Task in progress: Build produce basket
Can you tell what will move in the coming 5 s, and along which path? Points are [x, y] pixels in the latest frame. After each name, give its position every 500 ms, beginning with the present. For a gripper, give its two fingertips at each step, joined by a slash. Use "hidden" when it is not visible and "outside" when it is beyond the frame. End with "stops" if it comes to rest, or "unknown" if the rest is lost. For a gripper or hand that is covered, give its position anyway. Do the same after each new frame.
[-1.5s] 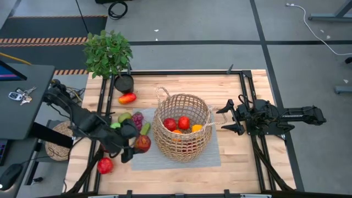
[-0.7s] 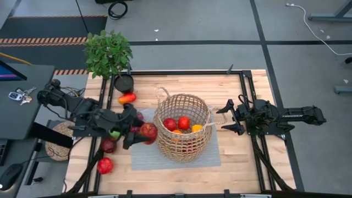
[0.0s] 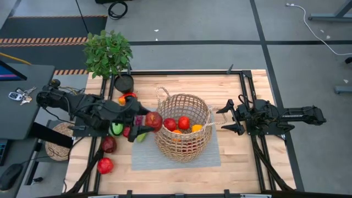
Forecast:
red-yellow apple: [153, 122] [153, 111] [153, 101] [152, 97] [152, 97] [152, 97] [155, 82] [164, 79] [178, 94] [188, 107] [183, 114]
robot's left gripper: [155, 113]/[155, 127] [153, 95]/[154, 111] [155, 95]/[151, 102] [156, 98]/[150, 99] [156, 96]/[150, 100] [155, 93]/[152, 102] [152, 73]/[160, 89] [163, 73]/[169, 83] [179, 87]/[184, 100] [187, 99]/[190, 113] [185, 109]/[184, 122]

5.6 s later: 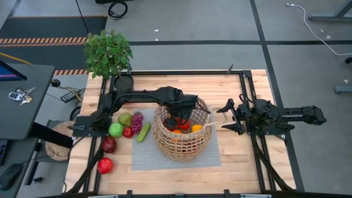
robot's left gripper: [179, 110]/[174, 122] [178, 107]/[173, 119] [179, 107]/[176, 119] [180, 107]/[177, 119] [183, 108]/[180, 120] [183, 105]/[180, 119] [194, 94]/[192, 111] [175, 90]/[175, 109] [141, 105]/[144, 122] [124, 126]/[129, 141] [109, 161]/[115, 176]

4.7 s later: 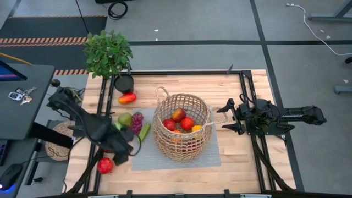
red pomegranate: [105, 166] [105, 166] hidden hidden hidden hidden [131, 151] [146, 137] [142, 120] [151, 103] [164, 98]
robot's left gripper: [118, 142]/[123, 157] [110, 164]/[114, 179] [111, 164]/[102, 179] [111, 159]/[100, 172] [112, 157]/[101, 169] [112, 157]/[103, 167] [140, 148]/[136, 161] [148, 128]/[149, 142] [140, 115]/[143, 131] [148, 89]/[153, 104] [166, 90]/[167, 106]

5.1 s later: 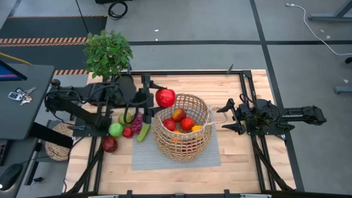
red pomegranate: [166, 98] [178, 97] [183, 101] [188, 102] [190, 102] [188, 99] [189, 99] [189, 101] [190, 104] [191, 105] [191, 106]
robot's left gripper: [167, 89]/[167, 106] [183, 91]/[179, 104] [188, 101]/[178, 103] [197, 100]/[190, 109] [191, 96]/[188, 110] [188, 92]/[190, 105] [188, 93]/[194, 101] [188, 97]/[193, 105] [192, 99]/[190, 112] [195, 101]/[189, 113] [195, 101]/[190, 113]

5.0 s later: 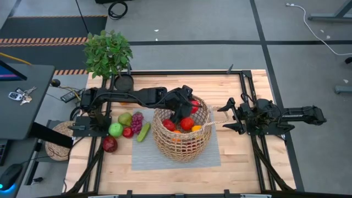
red pomegranate: [191, 106] [193, 109] [185, 110] [180, 112] [181, 114] [182, 112] [182, 106] [182, 109] [180, 111] [181, 108] [184, 104]
robot's left gripper: [195, 101]/[190, 113] [195, 104]/[190, 116] [189, 105]/[187, 118] [181, 108]/[183, 119] [183, 111]/[182, 122] [187, 104]/[184, 116] [186, 98]/[183, 112] [185, 102]/[182, 116] [183, 104]/[179, 118] [185, 101]/[181, 114] [189, 101]/[179, 106]
robot's right gripper: [223, 125]/[217, 111] [223, 125]/[217, 111] [223, 125]/[217, 111] [223, 125]/[217, 111] [223, 125]/[217, 111] [223, 125]/[217, 111] [223, 125]/[217, 111] [224, 87]/[232, 77] [218, 93]/[226, 85] [215, 104]/[220, 93] [215, 104]/[220, 94]

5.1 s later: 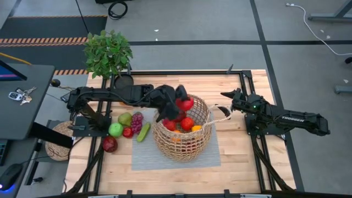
red pomegranate: [185, 103] [193, 104] [190, 103] [186, 101] [185, 107] [189, 112] [193, 111] stops
robot's left gripper: [190, 99]/[182, 108] [197, 100]/[190, 112] [196, 99]/[191, 109] [189, 96]/[188, 108] [188, 101]/[187, 113] [194, 110]/[186, 119] [198, 105]/[193, 118] [191, 86]/[190, 103] [160, 89]/[165, 106] [138, 126]/[141, 140] [111, 141]/[118, 154]

